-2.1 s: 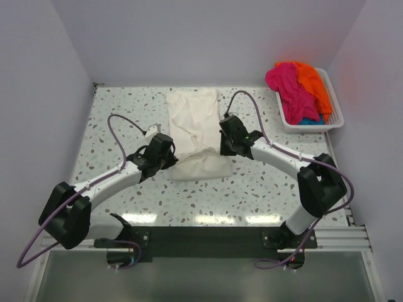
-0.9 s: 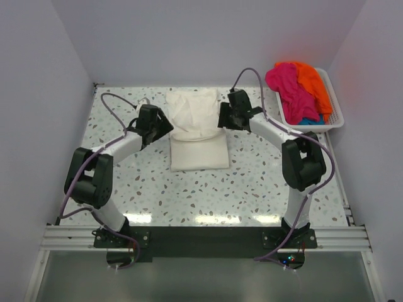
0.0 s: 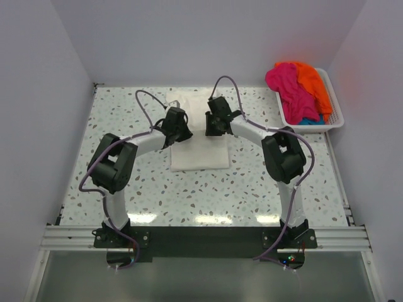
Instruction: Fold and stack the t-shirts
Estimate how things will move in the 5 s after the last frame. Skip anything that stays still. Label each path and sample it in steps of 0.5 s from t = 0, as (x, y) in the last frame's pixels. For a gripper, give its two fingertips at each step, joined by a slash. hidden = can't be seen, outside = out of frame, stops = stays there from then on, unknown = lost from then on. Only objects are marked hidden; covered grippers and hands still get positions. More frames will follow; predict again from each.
white t-shirt with red Coca-Cola print: (198, 130) (198, 130) (197, 138) stops
robot's left gripper: (190, 134)/(191, 134) (183, 133)/(184, 132) (182, 142)/(183, 142) (182, 144)/(184, 144) (176, 133)/(181, 131) (181, 145)/(182, 145) (179, 147)/(180, 147) (170, 148)/(176, 145) (155, 175)/(166, 169) (162, 181)/(172, 176) (170, 177)/(175, 175)
robot's right gripper: (207, 134)/(210, 134) (209, 133)/(213, 133) (218, 146)/(221, 146) (219, 157)/(223, 158) (221, 138)/(227, 138) (219, 145)/(225, 145) (224, 142)/(228, 143) (227, 142)/(236, 144) (229, 175)/(238, 177) (224, 175)/(233, 178) (223, 174)/(228, 176)

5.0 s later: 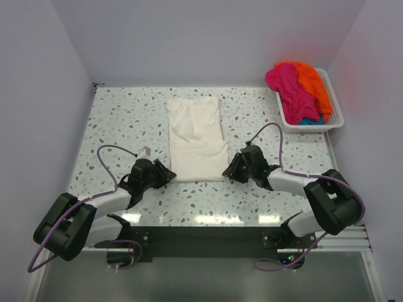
white t-shirt with red Coca-Cola print: (198, 140) (198, 145) (199, 143) (200, 141) (200, 136) (198, 131) stops
robot's left gripper: (171, 177)/(175, 175) (178, 183)/(178, 183) (176, 190)/(176, 190) (174, 161)/(174, 161) (174, 119)/(174, 119) (160, 108)/(169, 100) (186, 122)/(190, 121) (184, 137)/(187, 136) (171, 132)/(184, 126) (169, 130)/(182, 126) (177, 128)/(186, 126)
robot's right gripper: (223, 174)/(228, 176) (228, 179)/(228, 179) (237, 191)/(237, 191) (230, 159)/(230, 159) (225, 115)/(225, 115) (226, 106)/(238, 110) (218, 138)/(227, 138) (225, 147)/(226, 148) (222, 147)/(233, 147) (223, 142)/(234, 143) (224, 140)/(236, 141)

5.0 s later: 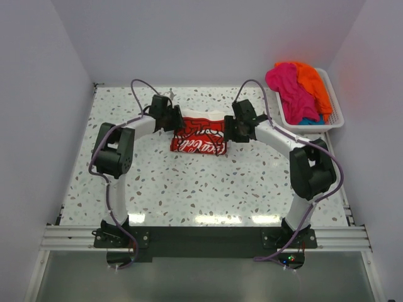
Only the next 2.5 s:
white t-shirt with red Coca-Cola print: (200, 133) (159, 150) (119, 167) (111, 171) (103, 176) (96, 179)
robot's left gripper: (178, 128)/(186, 127) (163, 143)/(163, 143) (102, 183)/(102, 183) (87, 202)/(84, 193) (56, 180)/(54, 155) (162, 139)/(181, 132)
robot's right gripper: (224, 140)/(236, 141) (223, 141)/(234, 141) (218, 144)/(229, 144) (215, 145)/(225, 146) (215, 146)/(226, 146) (219, 145)/(230, 145)

